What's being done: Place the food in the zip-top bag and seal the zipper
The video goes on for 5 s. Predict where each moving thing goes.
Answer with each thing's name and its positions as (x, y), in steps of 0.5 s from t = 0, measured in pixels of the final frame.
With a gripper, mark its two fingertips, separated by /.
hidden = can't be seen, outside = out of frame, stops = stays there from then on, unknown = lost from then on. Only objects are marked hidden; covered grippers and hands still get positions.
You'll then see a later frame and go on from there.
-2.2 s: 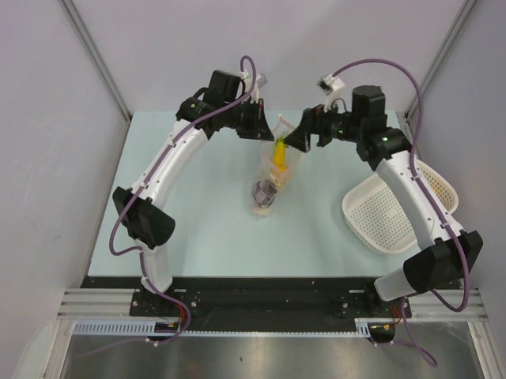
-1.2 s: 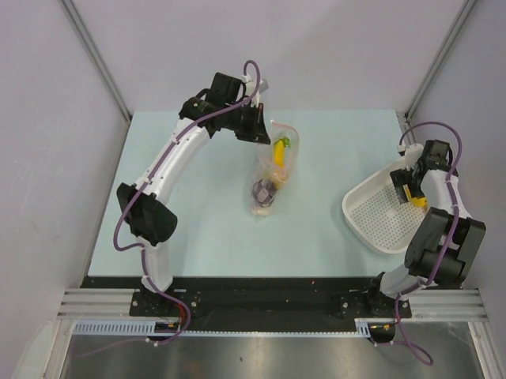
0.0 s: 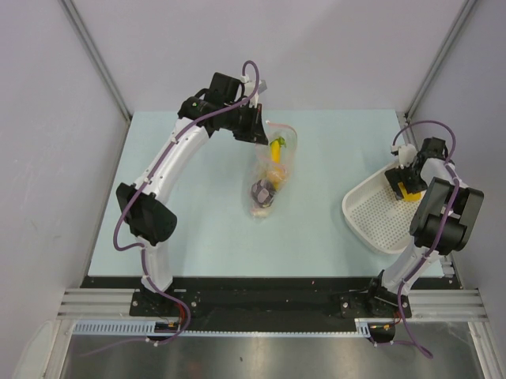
yellow bell pepper: (410, 191) (400, 178) (368, 154) (277, 129) (271, 150) (274, 152) (274, 153) stops
beige egg: hidden hidden (430, 208) hidden hidden hidden (430, 208) hidden hidden hidden (314, 122)
green leafy celery: (279, 145) (279, 145) (278, 146) (276, 147) (261, 155) stops
robot's right gripper: (398, 198)/(422, 189) (397, 194)/(417, 187) (354, 147)/(372, 137) (267, 142)/(277, 127) (269, 145)/(284, 127) (369, 169)/(393, 158) (416, 203)/(436, 196) (424, 207)/(440, 199) (425, 214)/(436, 209) (367, 162)/(374, 156) (279, 136)/(284, 129)

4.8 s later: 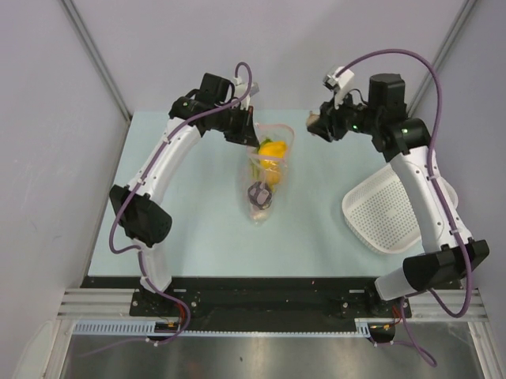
clear zip-top bag: (267, 171) (263, 171) (265, 172) (265, 174) (266, 184) (267, 186) (268, 189) (267, 198) (267, 202) stops
yellow bell pepper: (273, 153) (268, 158) (269, 157) (269, 163) (262, 178) (261, 182) (263, 186) (265, 198) (265, 203) stops
beige egg: (314, 122) hidden (267, 187) (264, 193) (261, 203) (261, 206) (259, 209) (252, 216) stops
yellow banana: hidden hidden hidden hidden (282, 183) (283, 184) (285, 188) (288, 212) (288, 217) stops
green leafy celery: (260, 156) (256, 160) (258, 157) (264, 153) hidden hidden (290, 173) (297, 200) (299, 206) stops
orange fruit: (271, 176) (269, 178) (269, 179) (268, 182) (273, 194) (275, 197) (275, 201) (271, 217) stops
dark purple round food: (259, 195) (258, 198) (257, 199) (256, 202) (254, 207) (254, 209) (253, 211) (249, 211) stops
pale whitish food piece: (259, 215) (258, 217) (258, 218) (256, 219) (256, 223) (256, 224) (255, 225) (256, 228) hidden hidden hidden
robot's left gripper: (259, 145)/(259, 145) (256, 146)/(256, 146) (255, 147)/(255, 147) (258, 147)/(258, 147) (274, 152)/(279, 154) (270, 154)/(279, 157) (276, 163)/(276, 163) (278, 177)/(278, 177) (278, 186)/(278, 186) (278, 184)/(277, 188) (293, 176)/(292, 194)
robot's right gripper: (309, 128)/(315, 120) (257, 153)/(266, 140) (285, 124)/(301, 110) (286, 152)/(286, 152) (266, 166)/(266, 166) (265, 167)/(265, 167) (304, 158)/(319, 145) (306, 192)/(313, 169) (302, 186)/(304, 180) (304, 185)/(304, 185) (303, 185)/(303, 185)

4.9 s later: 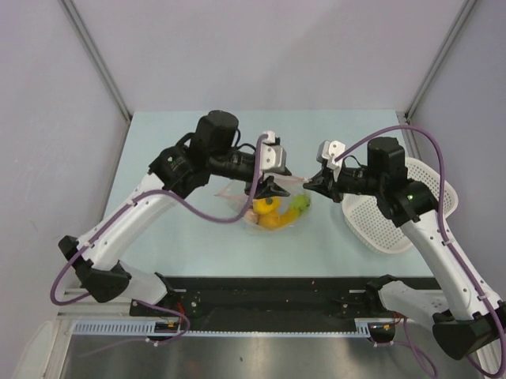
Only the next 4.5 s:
clear zip-top bag: (267, 203) (269, 204) (273, 206) (287, 203) (287, 191) (266, 136) (263, 185) (261, 207) stops
yellow bell pepper: (266, 203) (264, 202) (266, 201) (277, 195) (277, 185) (250, 131) (258, 189) (262, 216) stops
beige egg: (251, 216) (249, 216) (250, 214) (261, 210) (263, 203) (245, 147) hidden (240, 202) stops
yellow banana: (287, 218) (285, 218) (288, 217) (299, 215) (300, 207) (279, 145) (278, 187) (278, 206) stops
green leafy celery: (299, 205) (298, 205) (299, 207) (312, 205) (313, 195) (291, 143) (281, 181) (281, 195) stops
orange fruit: (270, 220) (267, 220) (268, 219) (278, 216) (281, 208) (261, 147) (266, 177) (258, 199) stops
dark purple round food: (248, 212) (247, 212) (248, 210) (262, 207) (267, 206) hidden (255, 168) (246, 184) stops
pale whitish food piece: hidden hidden hidden (269, 227) (269, 224) hidden (256, 155) (247, 169) stops
robot's left gripper: (291, 175)/(289, 192) (308, 178)/(307, 191) (303, 184)/(303, 185) (265, 179)/(265, 181) (236, 165)/(237, 166) (221, 109)/(222, 110) (223, 204)/(224, 205) (222, 221)/(226, 246) (213, 142)/(232, 160) (174, 139)/(200, 141)
robot's right gripper: (303, 185)/(303, 185) (302, 187)/(302, 187) (303, 188)/(303, 188) (323, 180)/(323, 180) (326, 168)/(326, 168) (300, 127)/(300, 127) (286, 209)/(286, 209) (296, 240)/(294, 213) (321, 167)/(342, 149) (357, 149)/(379, 152)

